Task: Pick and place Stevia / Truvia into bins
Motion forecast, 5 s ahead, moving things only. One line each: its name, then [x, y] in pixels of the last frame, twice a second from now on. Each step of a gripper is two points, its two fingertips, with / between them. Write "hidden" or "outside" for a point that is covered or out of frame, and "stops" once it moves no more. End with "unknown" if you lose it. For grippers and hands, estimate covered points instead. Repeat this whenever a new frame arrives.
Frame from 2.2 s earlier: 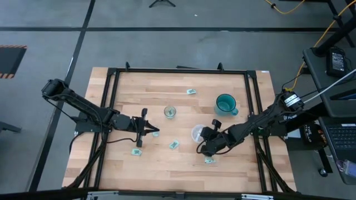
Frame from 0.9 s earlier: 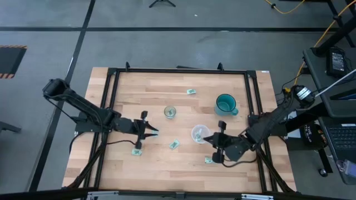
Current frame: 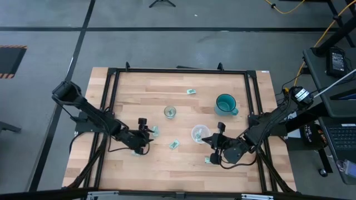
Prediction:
green sweetener packet: [155, 132] [155, 132] [155, 132] hidden hidden hidden hidden hidden [162, 128] [165, 123] [171, 114]
robot's left gripper: [155, 132]/[154, 139] [155, 133]/[153, 139] [155, 132]/[153, 138] [155, 131]/[153, 137] [155, 131]/[154, 135] [155, 133]/[154, 135] [154, 135]/[154, 135] [156, 134]/[156, 134] [158, 132]/[158, 132] [164, 126]/[164, 126] [169, 117]/[169, 117]

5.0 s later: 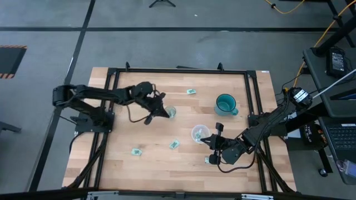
robot's left gripper: [169, 117]/[169, 117] [171, 116]/[171, 117] [171, 114]/[171, 114] [171, 114]/[170, 114] [173, 113]/[173, 115] [170, 112]/[169, 115] [159, 123]/[159, 124] [157, 137]/[157, 137] [141, 145]/[141, 145] [134, 154]/[134, 155] [137, 151]/[137, 154]

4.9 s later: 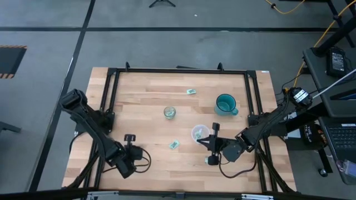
robot's left gripper: [136, 152]/[136, 154] [140, 147]/[138, 152] [140, 149]/[137, 154] [142, 150]/[139, 155] [141, 150]/[138, 154] [141, 149]/[138, 153] [139, 152]/[138, 154] [139, 155]/[139, 155] [142, 153]/[142, 153] [150, 140]/[150, 140] [157, 126]/[157, 126]

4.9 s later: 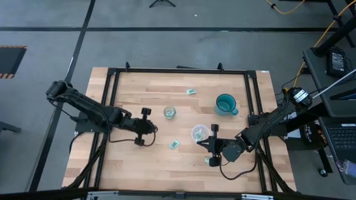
robot's left gripper: [155, 128]/[155, 128] [165, 117]/[165, 117] [170, 109]/[170, 109] [173, 112]/[173, 112] [171, 111]/[171, 111] [171, 111]/[171, 111] [172, 109]/[171, 112] [167, 104]/[167, 107] [156, 105]/[156, 105] [155, 101]/[155, 101] [156, 99]/[156, 99]
robot's right gripper: [197, 143]/[197, 143] [196, 138]/[196, 138] [201, 132]/[201, 132] [207, 128]/[207, 128] [207, 128]/[207, 128] [207, 128]/[207, 128] [207, 128]/[207, 127] [207, 128]/[207, 127] [207, 128]/[207, 127] [204, 113]/[204, 113] [204, 97]/[205, 97]

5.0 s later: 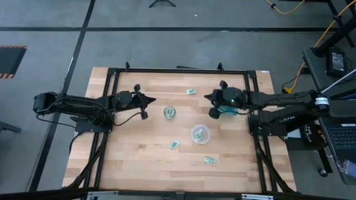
green sweetener packet: [191, 92] [191, 92] [191, 92] [191, 92] hidden hidden hidden hidden hidden hidden [207, 117]
robot's left gripper: [156, 99]/[156, 99] [156, 99]/[156, 100] [156, 99]/[157, 100] [156, 98]/[157, 101] [156, 98]/[157, 101] [155, 97]/[156, 100] [155, 97]/[156, 99] [155, 97]/[156, 99] [155, 97]/[156, 99] [155, 97]/[156, 100] [158, 107]/[158, 109]
robot's right gripper: [204, 97]/[205, 97] [197, 97]/[198, 94] [195, 96]/[197, 89] [194, 98]/[195, 91] [193, 97]/[195, 90] [192, 96]/[194, 90] [193, 95]/[194, 91] [195, 95]/[195, 95] [193, 95]/[193, 95] [200, 106]/[200, 106] [206, 118]/[206, 118]

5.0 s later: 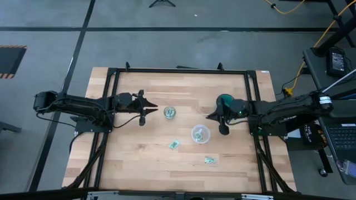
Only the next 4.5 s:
green sweetener packet: [207, 117] [209, 122] [203, 131] hidden hidden hidden [201, 135] stops
robot's left gripper: [158, 107]/[158, 109] [159, 109]/[159, 112] [159, 109]/[159, 112] [159, 110]/[159, 112] [159, 110]/[159, 112] [159, 110]/[159, 112] [159, 114]/[159, 117] [156, 129]/[156, 129] stops
robot's right gripper: [206, 118]/[206, 118] [209, 125]/[209, 125] [207, 131]/[207, 131] [205, 136]/[205, 136] [205, 136]/[205, 135] [204, 138]/[205, 134] [208, 147]/[209, 143] [216, 160]/[216, 158] [216, 168]/[216, 168] [217, 164]/[217, 163]

